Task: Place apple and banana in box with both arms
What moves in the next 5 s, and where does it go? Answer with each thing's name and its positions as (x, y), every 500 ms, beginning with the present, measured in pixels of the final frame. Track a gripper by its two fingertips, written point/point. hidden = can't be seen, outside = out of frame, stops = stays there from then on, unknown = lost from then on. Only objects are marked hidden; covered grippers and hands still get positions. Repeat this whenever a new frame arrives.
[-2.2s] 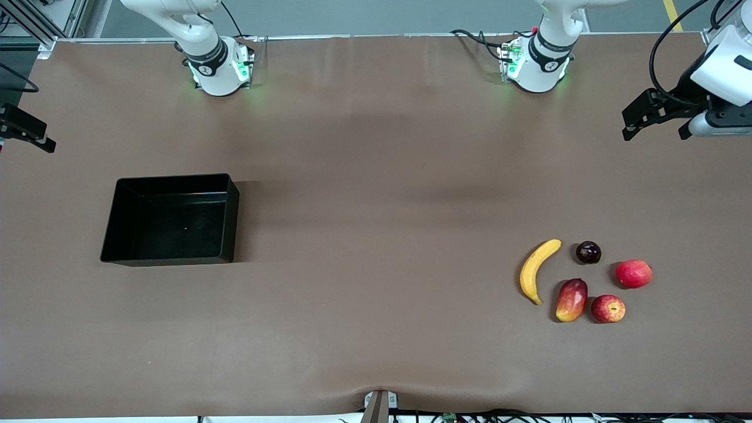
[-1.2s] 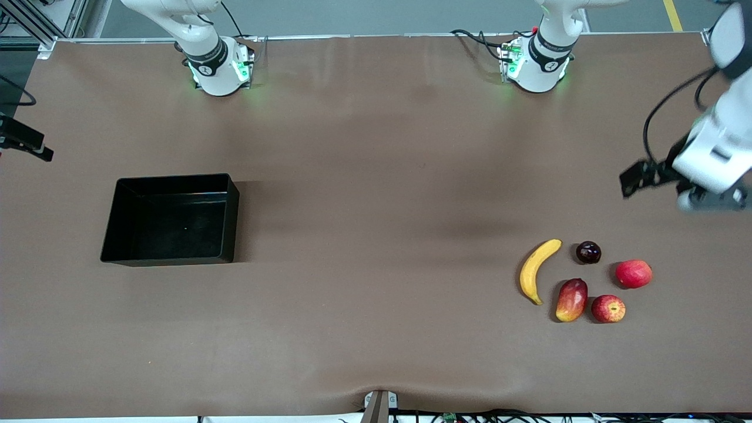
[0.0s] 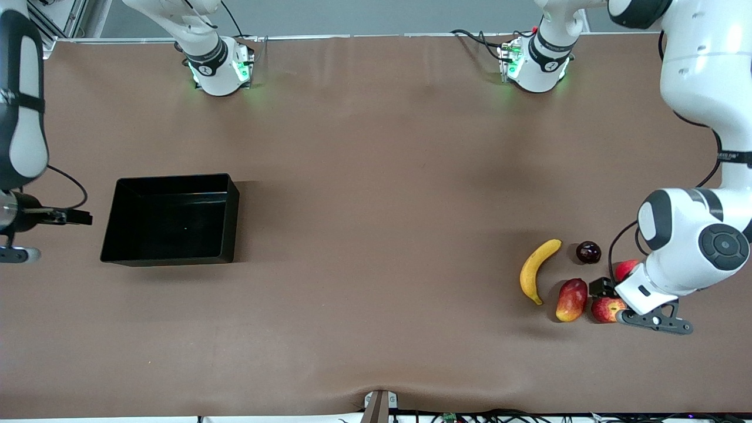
black box: (172, 220) (172, 220) (172, 220) (172, 220) (178, 215) (214, 202) (290, 193) (356, 201) (388, 210) (400, 212) (401, 213)
red-yellow apple: (607, 309) (607, 309) (607, 309) (607, 309) (608, 309) (614, 311) (622, 305) (603, 283) (560, 256) (503, 226) (469, 212)
robot's left gripper: (595, 298)/(633, 305) (593, 312)/(630, 321) (596, 311)/(633, 321) (597, 309)/(631, 319) (598, 310)/(623, 317) (603, 315)/(630, 322) (615, 304)/(644, 311) (589, 285)/(618, 289) (546, 257)/(574, 258) (490, 224)/(516, 223) (443, 203)/(467, 201)
robot's right gripper: (46, 219)/(87, 220) (64, 223)/(100, 225) (97, 219)/(119, 220) (115, 219)/(117, 219) (118, 213)/(120, 213) (155, 204)/(157, 204) (224, 198)/(226, 197) (297, 196)/(299, 196) (327, 203)/(329, 203) (341, 204)/(351, 204) (309, 206)/(341, 210)

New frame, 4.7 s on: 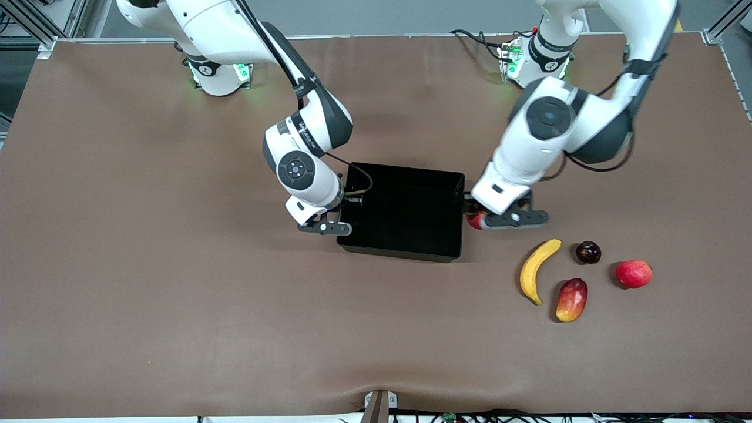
red-yellow apple: (484, 216) (461, 210) (438, 205) hidden hidden hidden hidden (430, 202) stops
robot's left gripper: (472, 217)/(497, 216) (435, 200)/(459, 198) (422, 204)/(444, 203) (419, 204)/(441, 203) (411, 213)/(443, 210) (423, 231)/(459, 225) (476, 254)/(516, 249) (533, 263)/(573, 269) (539, 257)/(574, 268) (529, 253)/(561, 267) (526, 253)/(553, 265)
robot's right gripper: (336, 206)/(354, 207) (290, 208)/(323, 213) (215, 222)/(253, 230) (126, 219)/(168, 227) (44, 197)/(88, 204) (24, 175)/(70, 176) (16, 170)/(63, 166) (7, 164)/(54, 161) (12, 159)/(59, 159) outside/(37, 153) outside/(41, 146)

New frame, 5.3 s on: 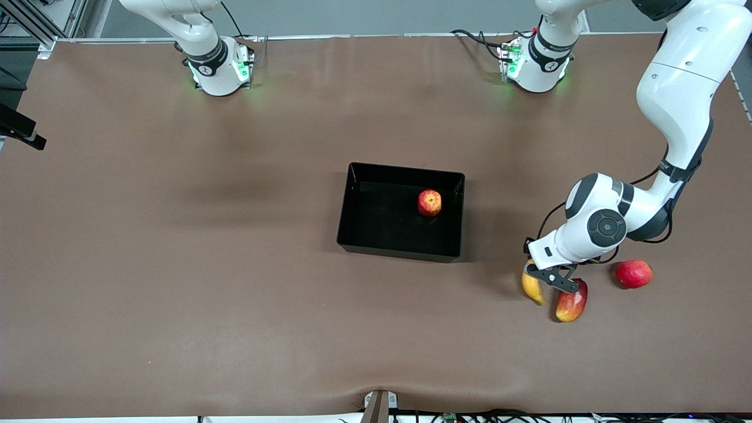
yellow banana: (536, 270) (531, 266) (485, 246) (422, 222) (382, 208) (378, 215) stops
robot's left gripper: (529, 256)/(545, 263) (532, 254)/(544, 259) (478, 232)/(491, 237) (407, 200)/(419, 204) (372, 194)/(383, 198) (369, 204)/(380, 208) (370, 207)/(381, 211) (368, 208)/(386, 215) (369, 216)/(402, 225) (419, 212)/(462, 214) (528, 223)/(574, 217)

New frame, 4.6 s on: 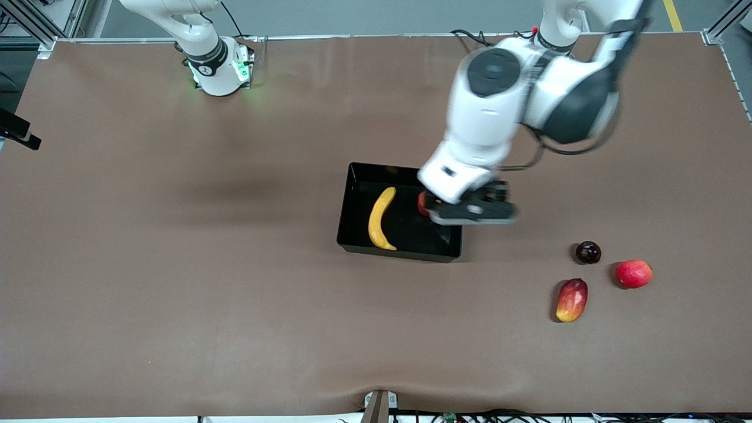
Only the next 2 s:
robot's left gripper: (437, 217)/(481, 217) (543, 221)/(590, 216) (583, 202)/(633, 200) (601, 155)/(652, 153) (603, 126)/(653, 126)

